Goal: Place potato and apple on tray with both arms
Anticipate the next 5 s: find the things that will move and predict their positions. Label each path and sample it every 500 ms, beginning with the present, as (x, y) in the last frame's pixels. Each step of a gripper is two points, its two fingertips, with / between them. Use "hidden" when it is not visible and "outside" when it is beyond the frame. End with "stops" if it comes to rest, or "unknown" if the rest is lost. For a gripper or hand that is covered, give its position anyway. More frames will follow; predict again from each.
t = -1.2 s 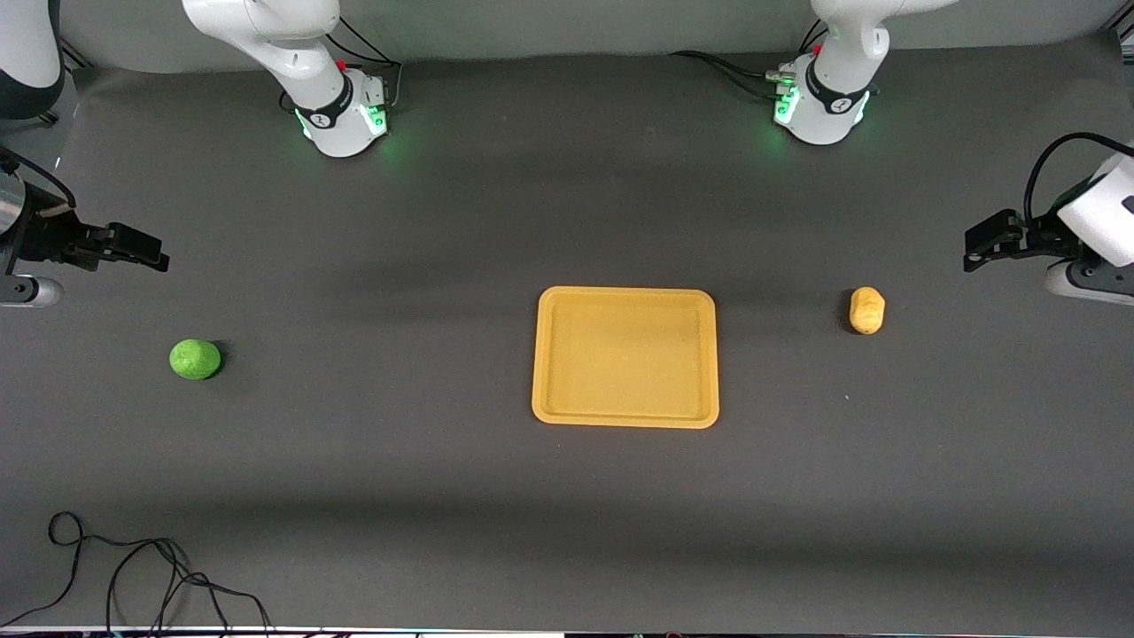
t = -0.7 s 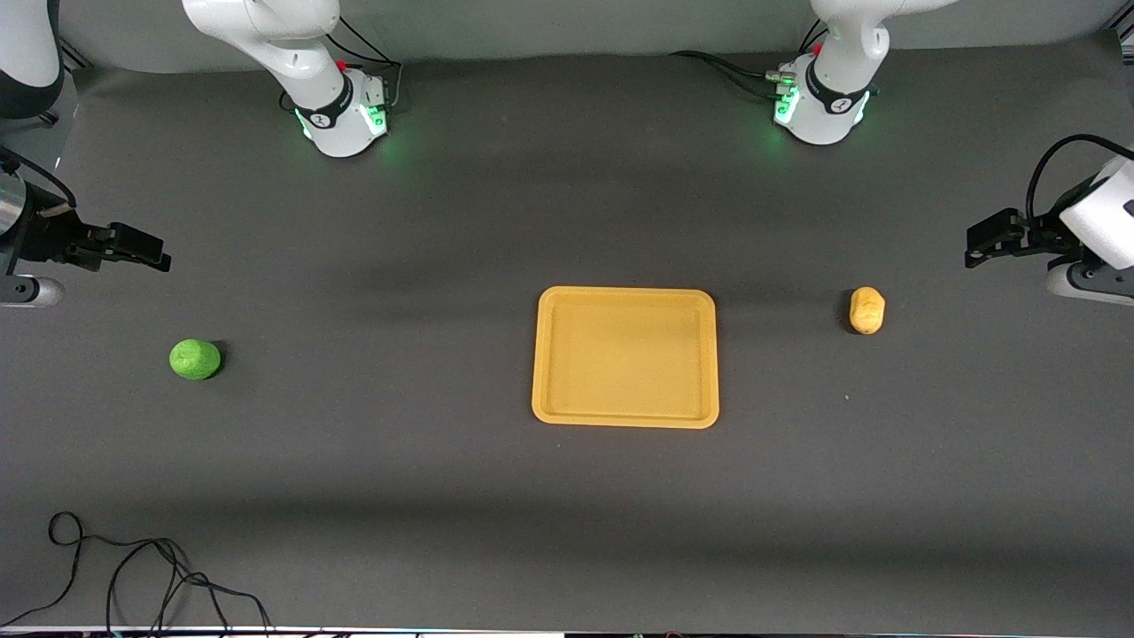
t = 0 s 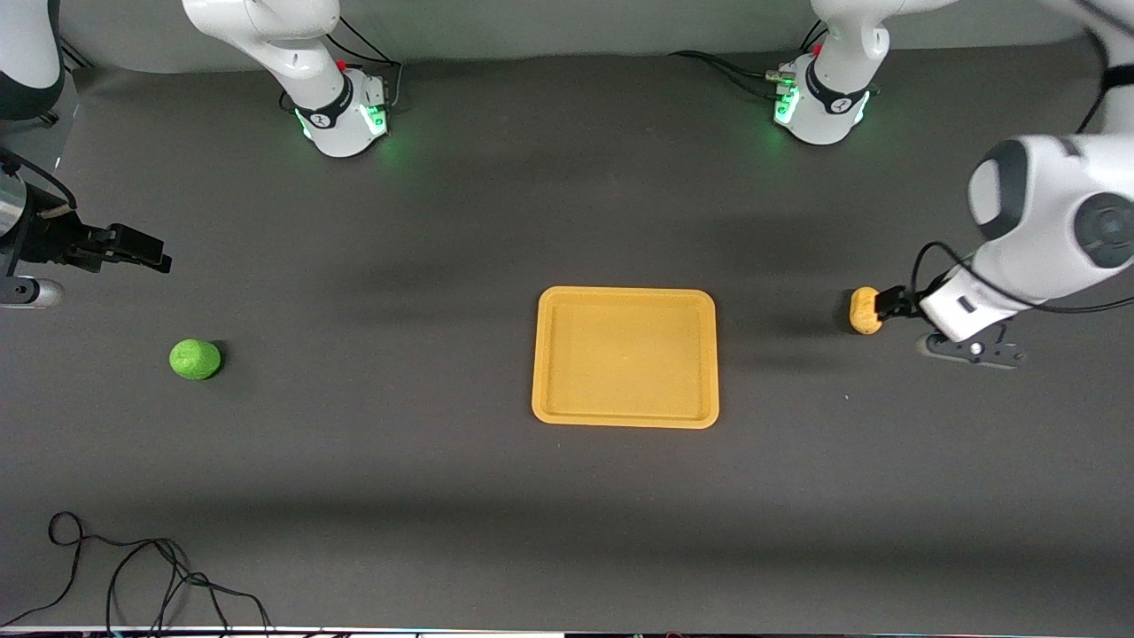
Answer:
yellow potato: (866, 310) (866, 310) (866, 310) hidden hidden hidden hidden (689, 347) stops
green apple: (195, 360) (195, 360) (195, 360) (195, 360) (195, 360) (195, 360) (195, 360) (195, 360) (195, 360) (153, 355) (159, 341)
robot's left gripper: (882, 316)/(938, 324) (840, 315)/(885, 322) (852, 316)/(880, 318) (721, 342)/(752, 341) (683, 347)/(711, 346) (676, 353)/(714, 351) (683, 351)/(732, 348) (833, 289)/(900, 292) (910, 227)/(984, 233) (898, 233)/(967, 239) (934, 246)/(1007, 256)
robot's right gripper: (102, 265)/(166, 266) (101, 268)/(165, 269) (101, 268)/(165, 269) (107, 273)/(171, 273) (35, 303)/(101, 298) (23, 325)/(85, 320) (118, 355)/(168, 350) (168, 372)/(211, 366) (175, 366)/(213, 360) (161, 378)/(194, 370) (66, 340)/(110, 329)

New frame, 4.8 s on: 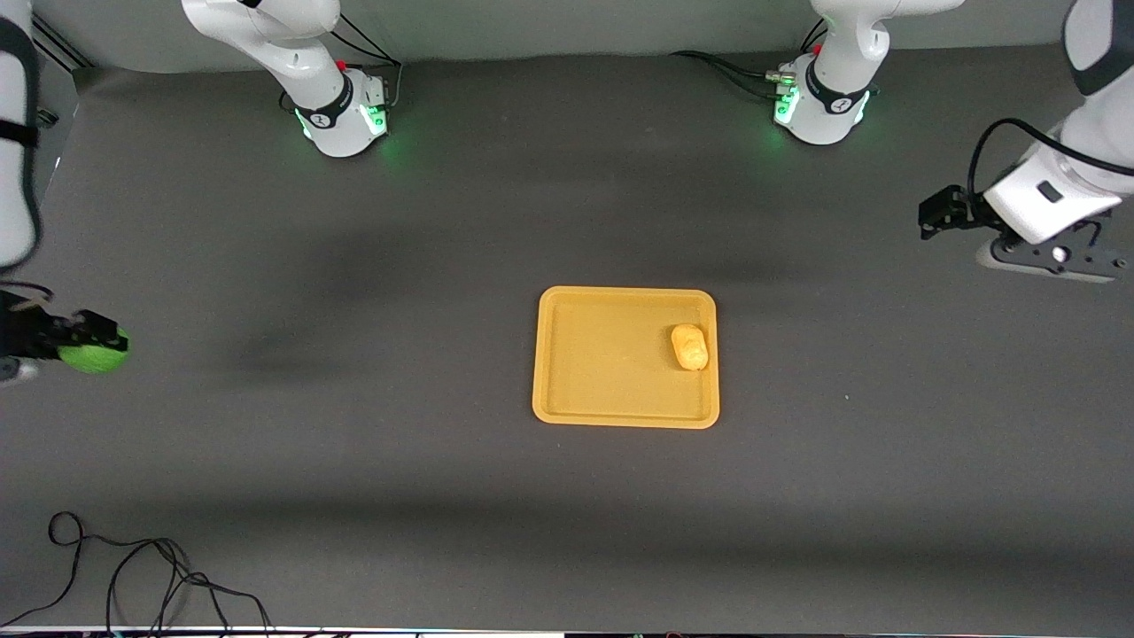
green apple: (94, 349) (267, 328) (448, 304) (577, 311) (617, 343) stops
robot's left gripper: (927, 232)/(999, 241) (934, 238)/(1008, 248) (964, 203)/(1044, 213) (948, 222)/(1023, 231) (947, 221)/(1022, 231) (955, 226)/(1030, 234) (965, 224)/(1041, 235) (959, 224)/(1034, 235) stops
robot's right gripper: (83, 356)/(124, 346) (153, 343)/(201, 335) (429, 303)/(476, 307) (581, 309)/(621, 317) (594, 347)/(628, 354) (595, 352)/(634, 360) (580, 324)/(632, 336) (427, 290)/(492, 303) (200, 301)/(262, 309) (104, 294)/(164, 298) (103, 292)/(164, 295)

